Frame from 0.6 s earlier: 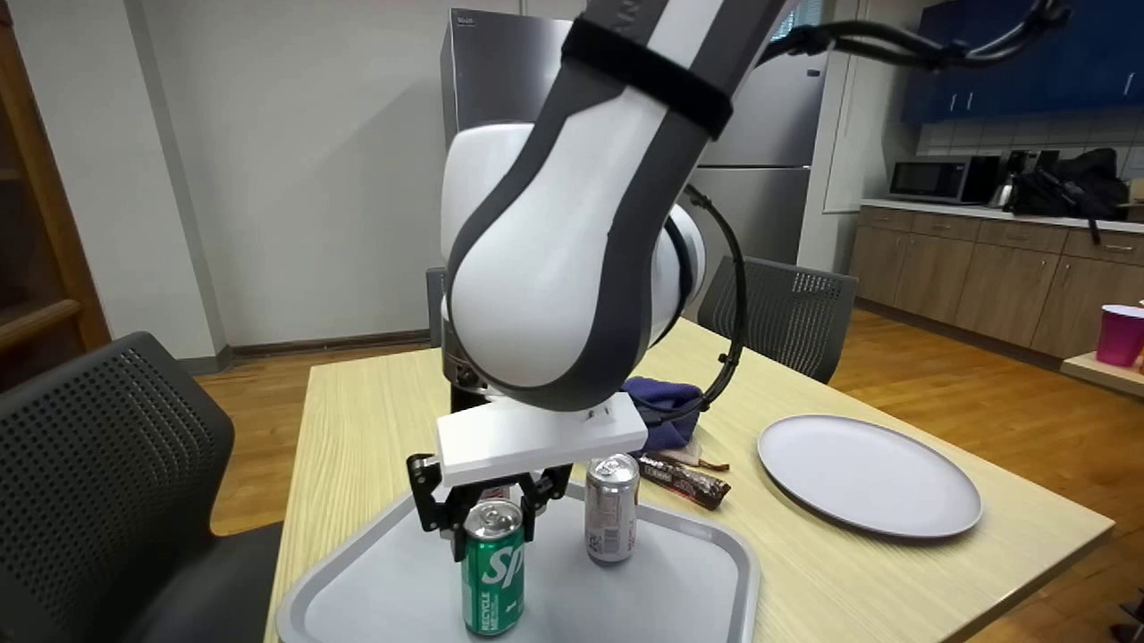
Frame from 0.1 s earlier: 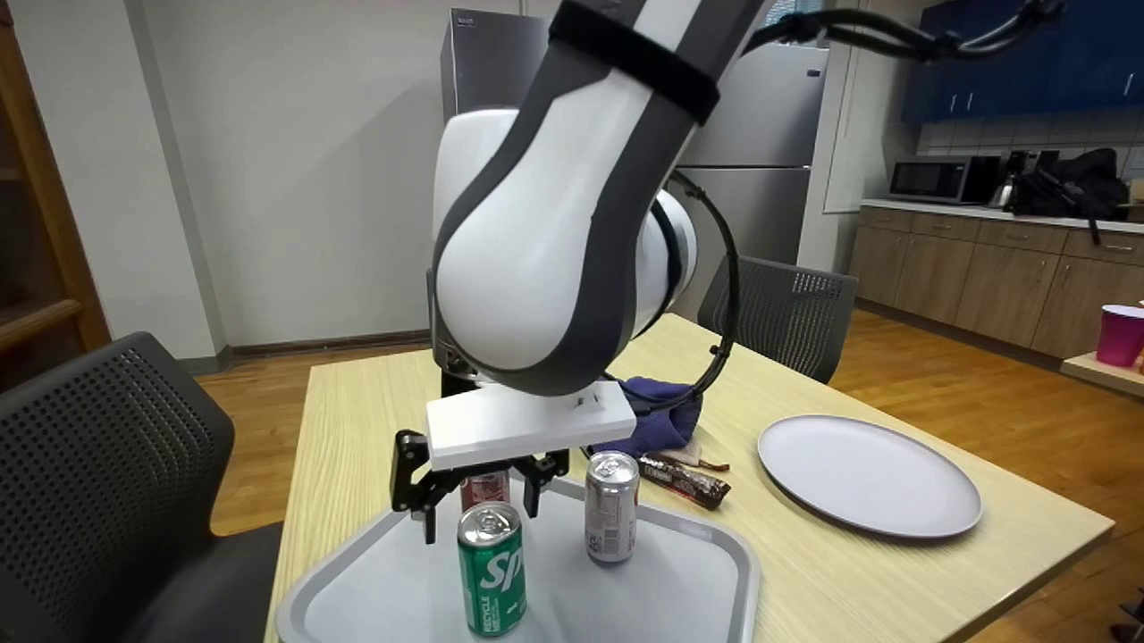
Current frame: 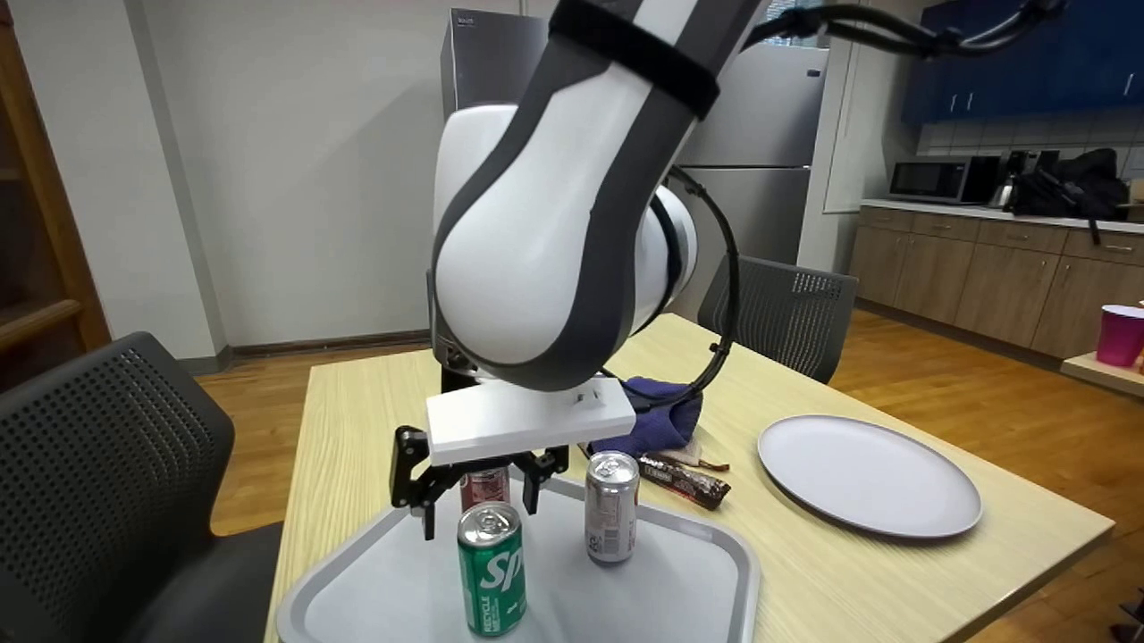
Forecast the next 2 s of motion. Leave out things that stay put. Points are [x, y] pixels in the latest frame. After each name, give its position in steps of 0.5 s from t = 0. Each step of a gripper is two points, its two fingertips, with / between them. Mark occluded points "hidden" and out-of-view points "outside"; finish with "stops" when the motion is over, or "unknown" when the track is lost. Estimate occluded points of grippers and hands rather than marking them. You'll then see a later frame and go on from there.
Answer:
gripper: [523, 507]/[432, 533] [542, 448]/[457, 466] [612, 384]/[539, 399] [694, 359]/[626, 370] [695, 360]/[627, 370]

